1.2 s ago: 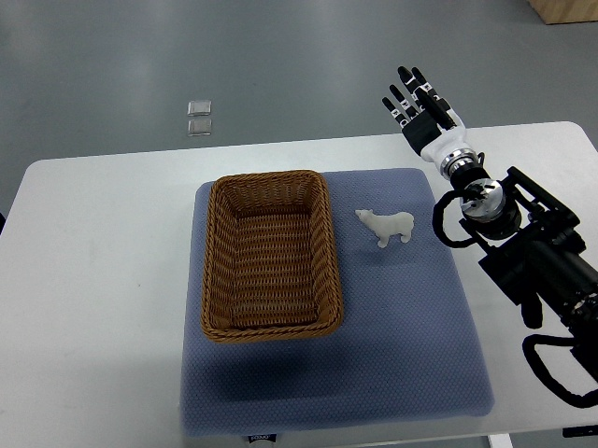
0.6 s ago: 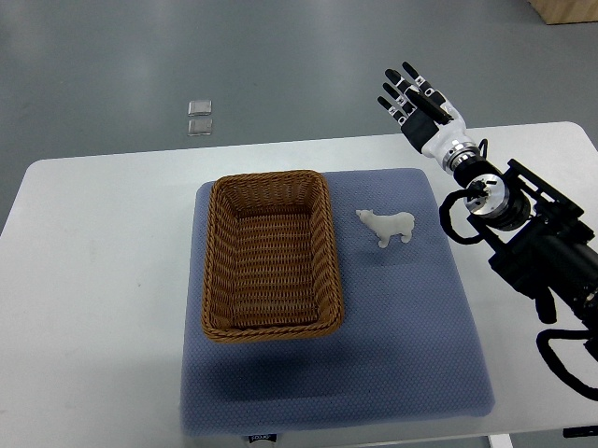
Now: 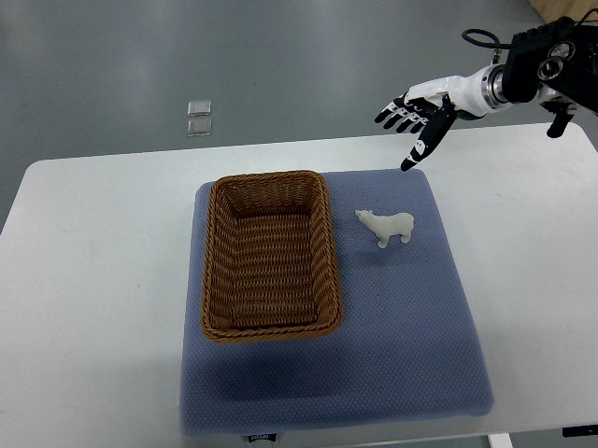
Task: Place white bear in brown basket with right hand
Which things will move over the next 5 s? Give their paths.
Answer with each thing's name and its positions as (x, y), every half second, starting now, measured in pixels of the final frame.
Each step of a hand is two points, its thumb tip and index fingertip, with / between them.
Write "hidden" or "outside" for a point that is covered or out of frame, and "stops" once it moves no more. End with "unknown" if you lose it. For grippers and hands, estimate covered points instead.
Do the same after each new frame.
white toy bear: (386, 227) (386, 227) (386, 227) (387, 225) (395, 190) (391, 120) (361, 105) (327, 154) (293, 203) (279, 225) (272, 238)
black and white robot hand: (405, 168)/(377, 119) (402, 200)/(368, 157) (392, 228)/(361, 187) (386, 239)/(367, 203) (390, 207)/(380, 167) (389, 138)/(374, 94) (360, 125)/(344, 79) (325, 173)/(311, 130) (289, 220)/(278, 182) (275, 242)/(265, 203) (265, 252)/(251, 209)

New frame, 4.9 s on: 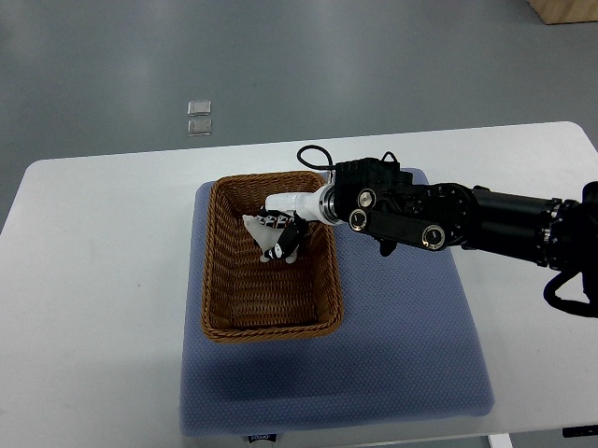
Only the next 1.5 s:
black and white robot hand: (268, 255)/(259, 216) (254, 242)/(227, 188) (225, 137)/(218, 77) (404, 99)/(379, 61)

